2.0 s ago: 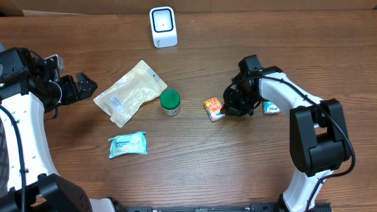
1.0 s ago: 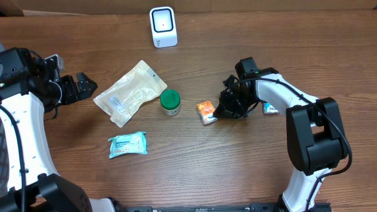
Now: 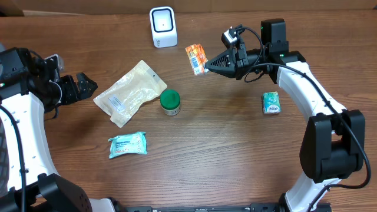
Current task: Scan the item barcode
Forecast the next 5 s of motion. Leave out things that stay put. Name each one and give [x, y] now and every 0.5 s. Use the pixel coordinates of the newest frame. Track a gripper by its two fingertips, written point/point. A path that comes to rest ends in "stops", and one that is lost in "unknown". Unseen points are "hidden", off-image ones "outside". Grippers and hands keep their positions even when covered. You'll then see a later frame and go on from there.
orange tissue pack: [197, 59] [196, 59] [200, 72] [196, 32] [178, 7] hidden hidden hidden hidden [244, 69] [251, 87]
robot's right gripper: [207, 68]/[207, 68] [206, 68]/[206, 68] [209, 79]/[209, 79] [206, 39]/[206, 39] [190, 20]/[191, 20] [170, 11]/[170, 10] [172, 17]/[172, 17] [161, 30]/[161, 30] [201, 26]/[201, 26] [251, 75]/[251, 75] [260, 97]/[264, 98]

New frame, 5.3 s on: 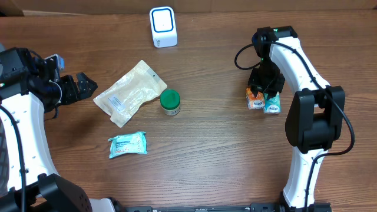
jar with green lid: [170, 102] [170, 102] [170, 102] [170, 102] [170, 102] [170, 102] [174, 98] [181, 91] [186, 87] stops
robot's right gripper: [257, 98]/[266, 100] [229, 80]/[240, 81] [176, 96]/[193, 78] [170, 108]/[181, 85] [167, 109]/[177, 86] [166, 108]/[176, 87] [167, 107]/[174, 93] [171, 100]/[182, 90] [180, 81]/[196, 80] [182, 83]/[199, 89] [180, 81]/[207, 75]

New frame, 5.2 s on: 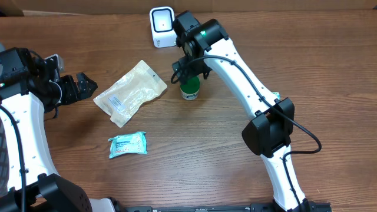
jar with green lid: [190, 87] [190, 87] [190, 87] [190, 87] [189, 85] [174, 76] [170, 51] [185, 32] [175, 26] hidden hidden
robot's right gripper: [184, 81]/[208, 67] [183, 94]/[201, 76] [181, 92]/[198, 74] [183, 91]/[196, 77] [184, 89]/[195, 80] [165, 78]/[176, 71] [175, 47]/[177, 41] [190, 34]/[192, 29] [165, 23]/[178, 10] [166, 14]/outside [162, 7]/outside

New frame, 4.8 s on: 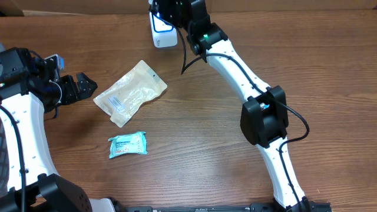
jar with green lid: hidden [166, 4] [163, 6] [160, 21] [178, 56] [219, 75] [248, 70] [262, 72] stops
robot's right gripper: [162, 3]/outside [163, 15]/outside [163, 15]/outside [153, 29]/[157, 11] [178, 77]/[185, 63] [223, 69]/[234, 61] [250, 63]/[264, 57] [248, 71]/[272, 62] [226, 49]/[250, 44] [190, 74]/[203, 74] [153, 121]/[165, 118]

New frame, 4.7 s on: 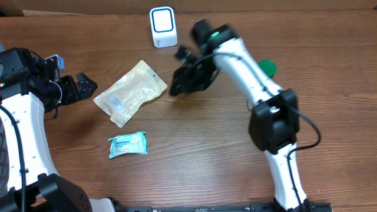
teal wipes packet: [128, 145] [128, 145] [128, 145] [128, 145] [127, 145] [127, 145] [128, 145] [149, 133] [184, 110] [200, 106] hidden
robot's right gripper: [171, 96]/[184, 94] [147, 126]/[160, 122] [141, 131]/[155, 126] [139, 135]/[152, 131] [137, 138]/[150, 133] [134, 143]/[148, 137] [135, 142]/[143, 138] [158, 132]/[158, 132] [190, 104]/[190, 104] [227, 93]/[227, 93] [230, 91]/[230, 91]

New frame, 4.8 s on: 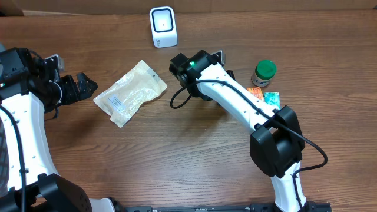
robot's right gripper: [233, 89]/[234, 89] [224, 94]/[224, 94] [176, 128]/[185, 117] [188, 111]/[201, 102] [216, 80]/[224, 77] [199, 91]/[200, 90] [197, 106]/[198, 105] [189, 113]/[189, 112] [189, 115]/[190, 114] [186, 122]/[195, 111] [177, 116]/[195, 99]

